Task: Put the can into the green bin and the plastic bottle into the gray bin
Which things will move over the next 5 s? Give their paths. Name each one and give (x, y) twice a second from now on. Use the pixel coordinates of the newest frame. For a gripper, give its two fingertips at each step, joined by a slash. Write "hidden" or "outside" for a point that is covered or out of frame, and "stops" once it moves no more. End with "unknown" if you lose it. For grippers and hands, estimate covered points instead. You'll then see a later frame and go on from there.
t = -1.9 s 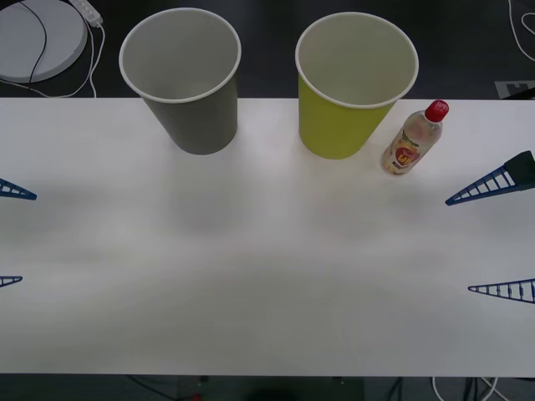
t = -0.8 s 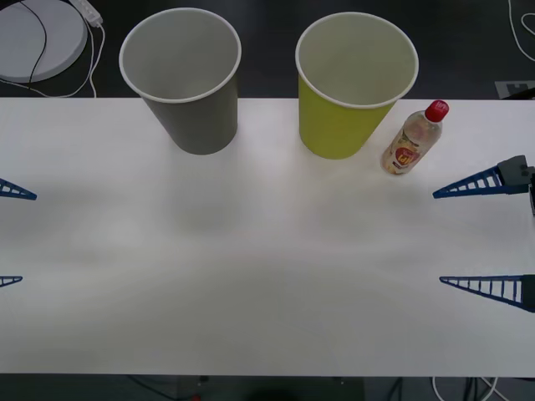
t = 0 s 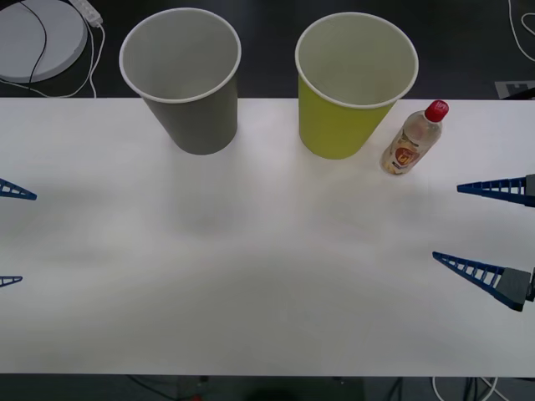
robot's right gripper: (437, 254)/(458, 192) (456, 225)/(495, 181) (487, 208)/(533, 182) (492, 199)/outside (473, 202)/(522, 182) (455, 197)/(501, 177) (440, 186)/(484, 167) (424, 181)/(466, 161) (413, 167)/(454, 148) (399, 157)/(440, 139) (390, 151)/(430, 133)

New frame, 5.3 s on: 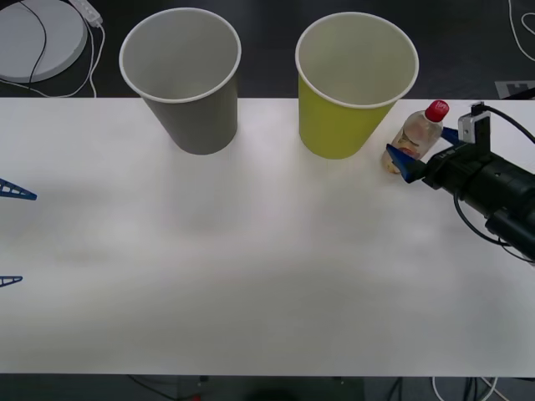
plastic bottle with red cap: (413, 141) (413, 140) (412, 138) (418, 141) (423, 144) (433, 143) (444, 142) (454, 141) (466, 132) (479, 114) (491, 89)
robot's right gripper: (387, 147)/(426, 129) (386, 141)/(419, 126) (399, 135)/(408, 131) (399, 136)/(408, 132) (409, 140)/(418, 136) (422, 144)/(431, 140) (430, 140)/(440, 136) (436, 135)/(445, 131) (442, 130)/(451, 125) (453, 110)/(462, 104) (471, 80)/(480, 71)

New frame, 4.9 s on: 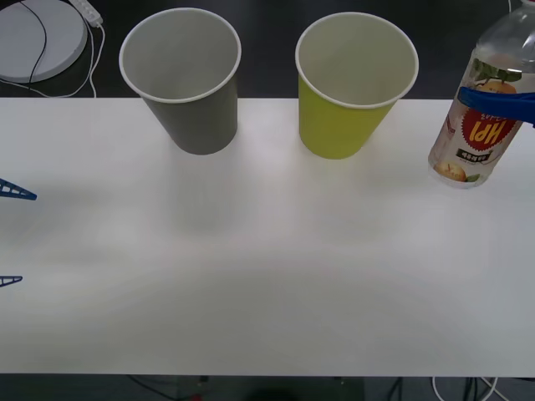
plastic bottle with red cap: (488, 97) (498, 69) (482, 49) (460, 30) (411, 12) (357, 4) (320, 10) (283, 11) (245, 13) (213, 12) (190, 11)
robot's right gripper: (466, 88)/(475, 80) (481, 51)/(489, 41) (469, 29)/(477, 17) (425, 12)/outside outside outside outside outside outside outside outside

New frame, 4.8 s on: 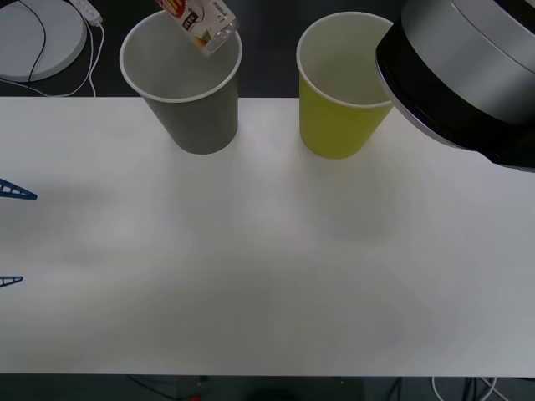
plastic bottle with red cap: (194, 12) (185, 11) (183, 33) (199, 88) (206, 86) stops
robot's right gripper: outside outside outside outside outside outside outside outside (304, 7)/outside (363, 44)/outside (405, 94)/(428, 29)

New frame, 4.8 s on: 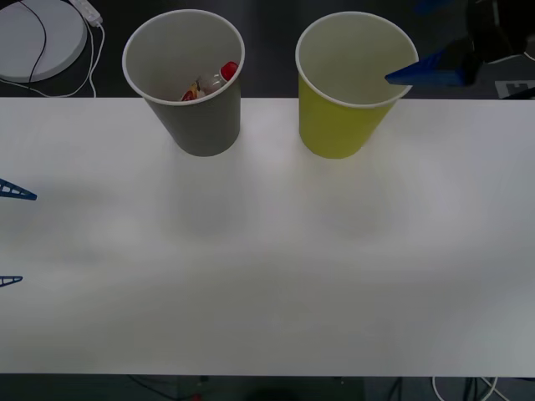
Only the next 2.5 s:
robot's right gripper: (391, 75)/(415, 12) (425, 122)/(445, 53) (448, 173)/(462, 102) (460, 217)/(462, 145) (488, 247)/(477, 167) (493, 264)/(477, 181)

